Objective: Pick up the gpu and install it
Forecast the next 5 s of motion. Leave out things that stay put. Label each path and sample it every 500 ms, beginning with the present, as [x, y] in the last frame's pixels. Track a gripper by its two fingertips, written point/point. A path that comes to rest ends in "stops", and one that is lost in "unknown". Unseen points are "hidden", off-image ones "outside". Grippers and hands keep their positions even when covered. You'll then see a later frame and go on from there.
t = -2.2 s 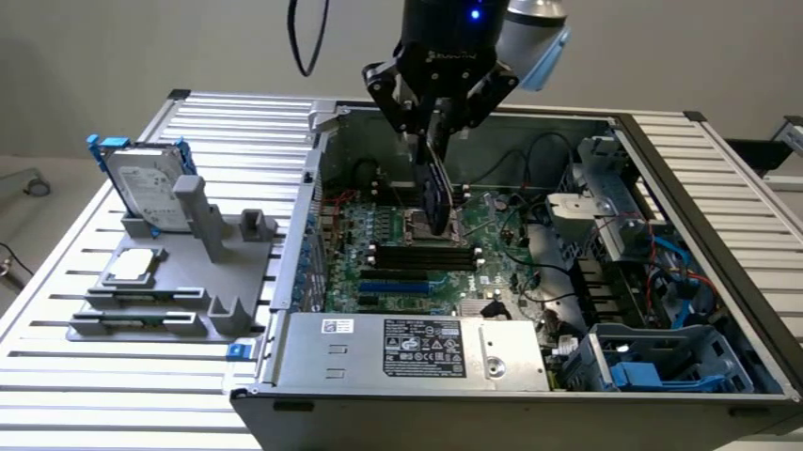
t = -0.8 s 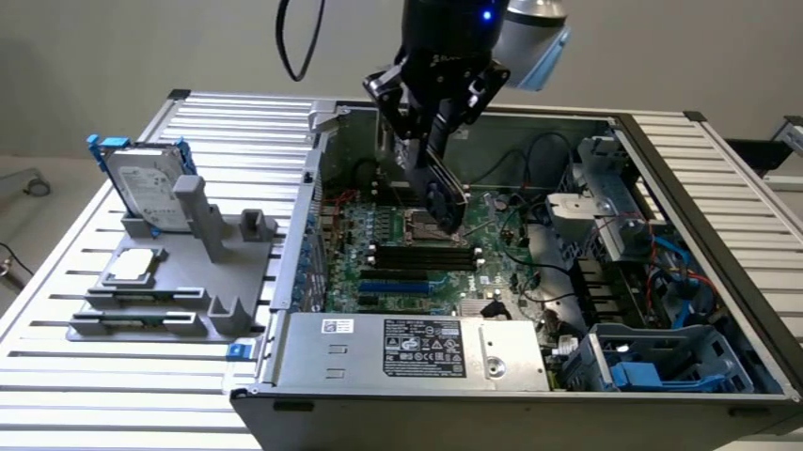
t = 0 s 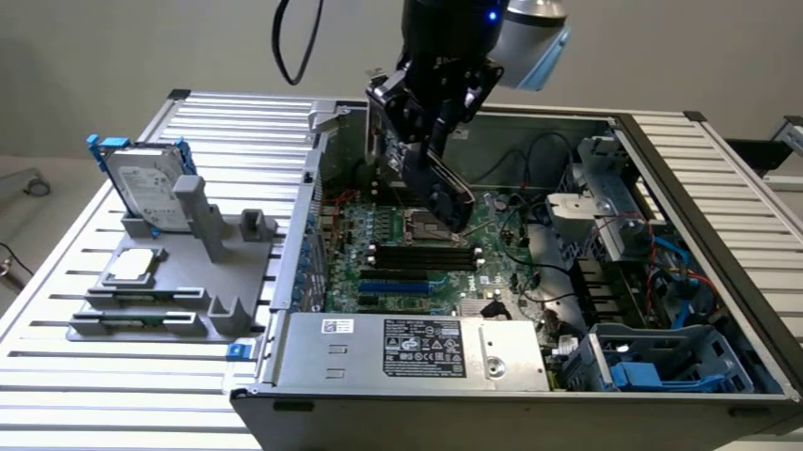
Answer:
gripper: [428, 158]/[415, 163] [427, 159]/[415, 165] [426, 159]/[416, 165] [427, 159]/[418, 166] [427, 160]/[418, 168] [427, 162]/[419, 170] [427, 164]/[420, 172] [428, 165]/[422, 174] [428, 168]/[423, 177] [426, 173]/[423, 182] [426, 177]/[424, 187]

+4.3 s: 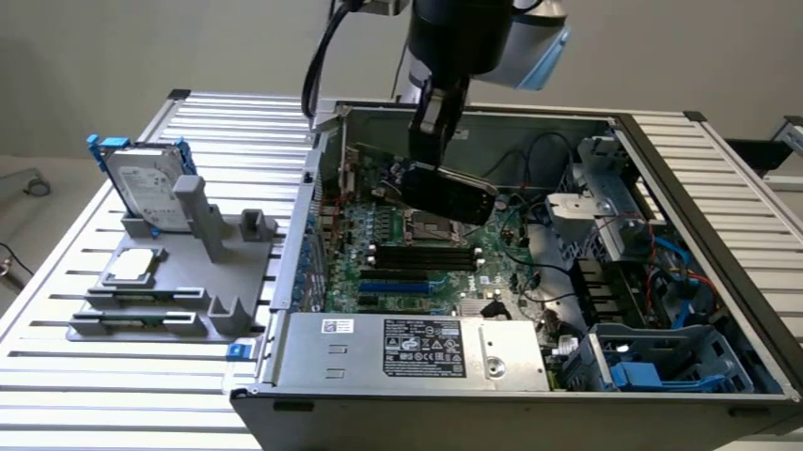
graphics card with black cooler: [418, 183] [418, 186] [418, 190] [418, 193] [418, 196] [419, 198] [420, 202] [420, 212] [418, 222] [415, 231] [410, 238]
gripper: [427, 171]/[423, 180] [426, 176]/[424, 185] [425, 179]/[424, 189] [425, 181]/[425, 191] [425, 181]/[426, 192] [427, 183]/[429, 193] [427, 187]/[429, 197] [426, 198]/[428, 209] [424, 209]/[426, 220] [420, 217]/[422, 228] [417, 223]/[417, 234]

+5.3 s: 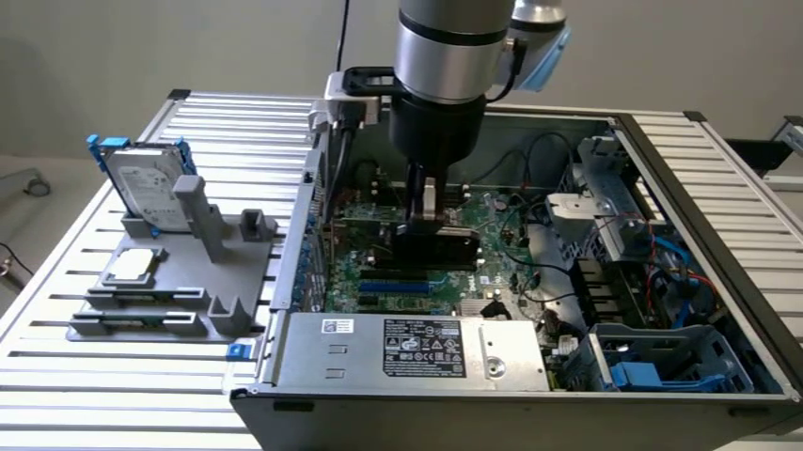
graphics card with black cooler: [406, 243] [405, 246] [403, 250] [400, 254] [397, 258] [396, 260] [394, 262] stops
gripper: [413, 228]/[414, 239] [412, 231]/[413, 242] [409, 236]/[410, 247] [405, 241]/[405, 252] [404, 246]/[404, 257] [402, 250]/[402, 261] [402, 253]/[402, 264] stops

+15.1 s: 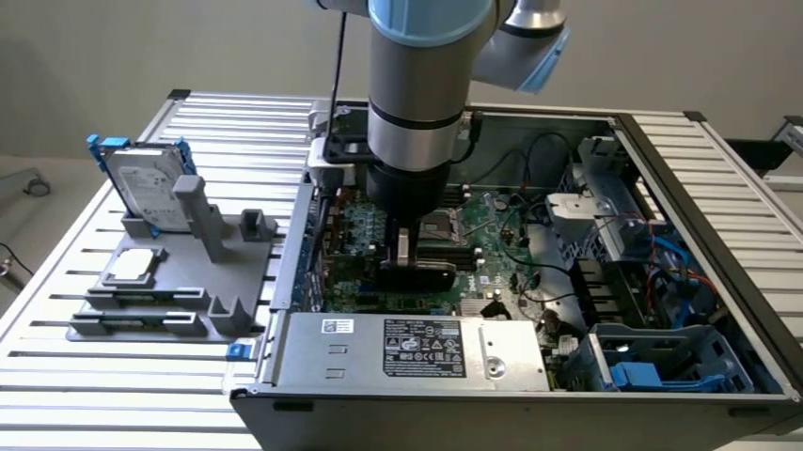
gripper: [395, 262]/[395, 273] [395, 257]/[396, 273] [396, 247]/[396, 264] [397, 237]/[397, 253] [397, 242]/[397, 246] [397, 244]/[397, 244] [397, 244]/[397, 244] [397, 244]/[397, 244] [396, 244]/[396, 244] [388, 246]/[388, 247] [384, 246]/[384, 247]

